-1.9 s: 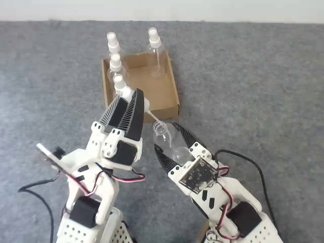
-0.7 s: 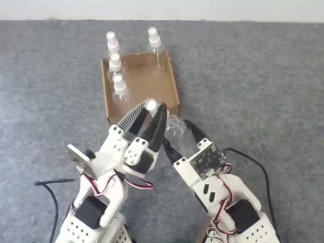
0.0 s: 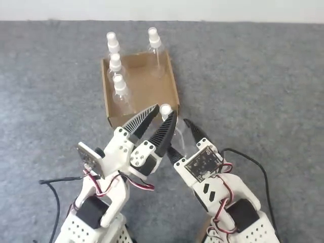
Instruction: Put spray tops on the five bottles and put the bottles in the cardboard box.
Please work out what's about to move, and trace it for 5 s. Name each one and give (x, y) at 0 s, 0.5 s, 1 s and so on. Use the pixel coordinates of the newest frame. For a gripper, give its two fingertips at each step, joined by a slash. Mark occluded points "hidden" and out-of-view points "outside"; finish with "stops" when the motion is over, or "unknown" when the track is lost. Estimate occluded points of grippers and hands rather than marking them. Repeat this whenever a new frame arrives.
clear plastic bottle: (180, 137) (180, 138) (176, 141) (174, 142) (174, 145) (173, 148) (177, 147) (182, 142) (181, 139) (181, 128) (180, 117)
white spray top: (169, 115) (167, 117) (163, 120) (159, 121) (157, 124) (157, 126) (162, 124) (171, 118) (172, 115) (174, 104) (177, 95)
left gripper: (158, 104)/(176, 110) (136, 97)/(154, 99) (139, 97)/(157, 99) (147, 100)/(164, 103) (154, 104)/(172, 110) (134, 97)/(153, 101) (112, 94)/(131, 95) (91, 96)/(104, 95) (76, 100)/(79, 100) (54, 101)/(57, 101) (54, 102)/(57, 102)
right gripper: (164, 138)/(184, 118) (164, 138)/(183, 120) (160, 141)/(179, 122) (157, 143)/(176, 124) (157, 149)/(173, 126) (157, 150)/(174, 129) (161, 147)/(179, 129) (167, 142)/(186, 126) (166, 138)/(186, 122) (163, 125)/(186, 108) (162, 112)/(187, 94)

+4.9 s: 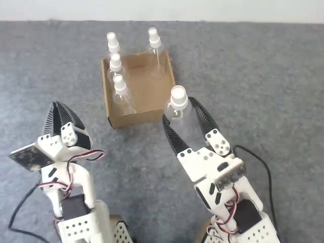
clear plastic bottle: (182, 119) (173, 108) (165, 97) (158, 91) (158, 78) (154, 78) (154, 81) (158, 80) (158, 81) (158, 82) (159, 84)
white spray top: (179, 98) (169, 84) (160, 72) (151, 66) (152, 54) (149, 56) (150, 59) (155, 58) (155, 60) (155, 61) (157, 64)
right gripper: (163, 114)/(188, 97) (156, 103)/(181, 86) (148, 93)/(173, 76) (142, 87)/(165, 71) (142, 73)/(164, 60) (140, 73)/(160, 61) (141, 75)/(160, 65) (145, 74)/(164, 65) (145, 76)/(164, 66) (146, 77)/(165, 67) (145, 80)/(167, 68)

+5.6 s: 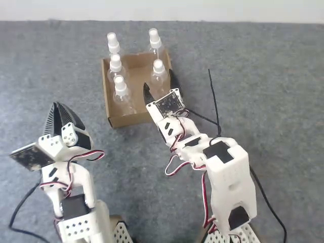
left gripper: (54, 102)/(57, 102) (54, 102)/(57, 101) (54, 102)/(57, 101) (54, 102)/(57, 101) (54, 102)/(57, 101) (54, 102)/(57, 101) (54, 102)/(57, 101) (54, 102)/(57, 101) (54, 102)/(57, 101) (57, 101)/(60, 101) (75, 101)/(79, 101)
right gripper: (145, 83)/(170, 69) (148, 89)/(172, 75) (151, 92)/(176, 77) (152, 91)/(171, 79) (156, 88)/(166, 82) (160, 83)/(166, 81) (165, 81)/(171, 78) (178, 87)/(184, 84) (189, 99)/(195, 97) (199, 109)/(205, 107) (202, 125)/(208, 123)

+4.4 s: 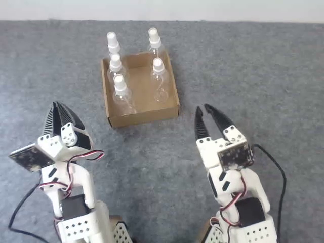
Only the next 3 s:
left gripper: (54, 102)/(57, 101) (71, 99)/(75, 99) (89, 111)/(93, 111) (108, 123)/(111, 123) (122, 135)/(125, 134) (121, 146)/(124, 145) (120, 155)/(123, 154)
right gripper: (198, 106)/(205, 104) (202, 121)/(208, 120) (203, 139)/(208, 138) (203, 157)/(208, 155) (204, 171)/(209, 169) stops

